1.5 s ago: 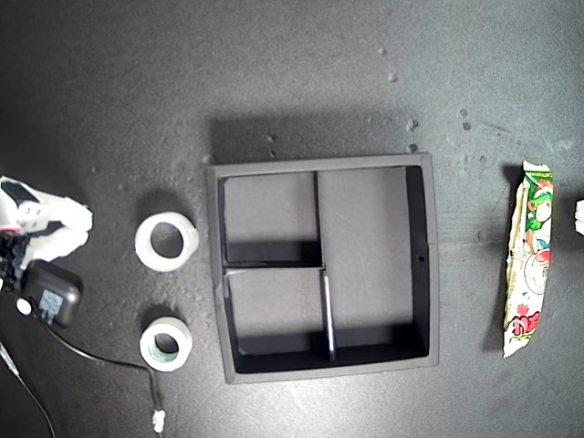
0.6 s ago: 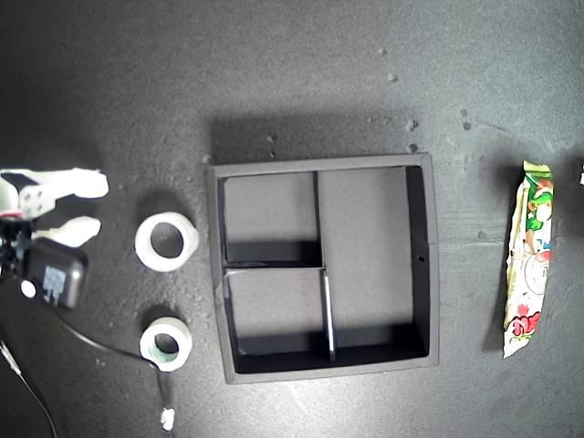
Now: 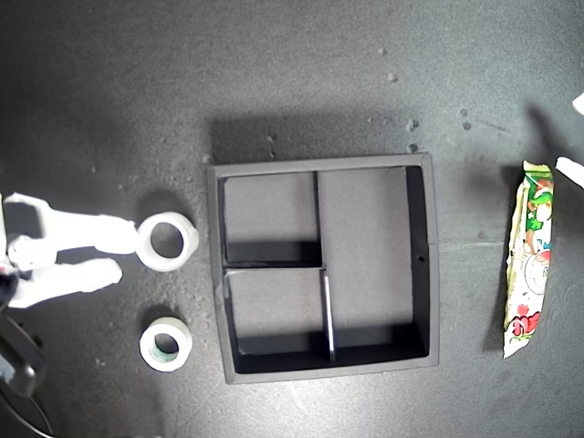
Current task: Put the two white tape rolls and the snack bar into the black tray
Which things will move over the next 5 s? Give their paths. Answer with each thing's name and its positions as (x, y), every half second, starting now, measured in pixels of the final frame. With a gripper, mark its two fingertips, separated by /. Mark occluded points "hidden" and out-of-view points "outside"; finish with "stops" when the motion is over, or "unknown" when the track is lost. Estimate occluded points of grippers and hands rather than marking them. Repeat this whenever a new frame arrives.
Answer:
wide-holed white tape roll: (167, 242) (167, 242) (167, 242) (166, 239) (164, 232) (171, 231) (204, 239) (248, 235) (258, 235) stops
snack bar in colourful wrapper: (529, 258) (529, 258) (529, 258) (529, 258) (529, 258) (529, 258) (531, 259) (538, 260) (539, 261) (529, 258) (435, 243)
robot's left gripper: (124, 268)/(132, 252) (129, 267)/(138, 251) (142, 275)/(153, 260) (147, 270)/(160, 254) (155, 252)/(156, 249) (159, 251)/(160, 249) (194, 264)/(196, 262) (233, 247)/(235, 245) (242, 241)/(250, 232) (209, 248)/(218, 237) (139, 351)/(145, 344)
robot's right gripper: (552, 162)/(564, 125) (549, 161)/(567, 116) (544, 217)/(544, 163) (556, 270)/(544, 249) (560, 268)/(543, 246) (562, 263)/(521, 241) (564, 266)/(524, 249) (541, 264)/(538, 263) (540, 262)/(538, 261) (534, 262)/(531, 260) (424, 239)/(422, 236)

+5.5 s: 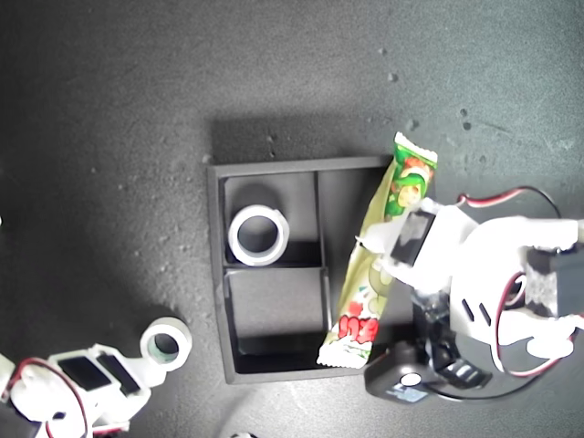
small white tape roll: (166, 344) (166, 344) (166, 344) (166, 344) (166, 344) (168, 345) (158, 344) (195, 347) (266, 351) (276, 343) (279, 336)
snack bar in colourful wrapper: (379, 252) (393, 230) (408, 209) (388, 217) (368, 225) (355, 239) (351, 245) stops
robot's left gripper: (148, 384)/(154, 379) (144, 381)/(149, 375) (144, 381)/(148, 376) (150, 386)/(155, 381) (150, 386)/(159, 379) (154, 367)/(165, 356) (157, 356)/(163, 349) (175, 362)/(177, 360) (244, 364)/(248, 361) (251, 365)/(263, 354) (247, 363)/(269, 344)
robot's right gripper: (372, 252)/(369, 250) (407, 203)/(405, 200) (411, 214)/(409, 211) (369, 226)/(366, 225) (351, 223)/(348, 223) (362, 221)/(323, 223) (376, 210)/(351, 202) (457, 212)/(456, 211) (479, 198)/(479, 197) (486, 204)/(486, 204) (487, 211)/(486, 210)

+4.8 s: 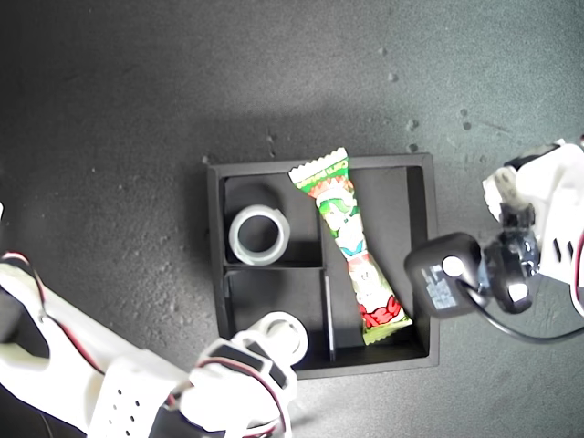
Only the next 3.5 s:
small white tape roll: (281, 339) (276, 331) (271, 324) stops
robot's left gripper: (249, 364)/(268, 347) (244, 363)/(274, 337) (198, 322)/(216, 300) (90, 240)/(90, 239) (83, 227)/(84, 226) (78, 226)/(78, 226) (81, 228)/(81, 227) (77, 226)/(77, 226)
robot's right gripper: (486, 207)/(486, 206) (486, 212)/(486, 212) (533, 212)/(532, 211) outside outside (569, 205)/(570, 205) (578, 210)/(579, 206) (579, 207)/(579, 203)

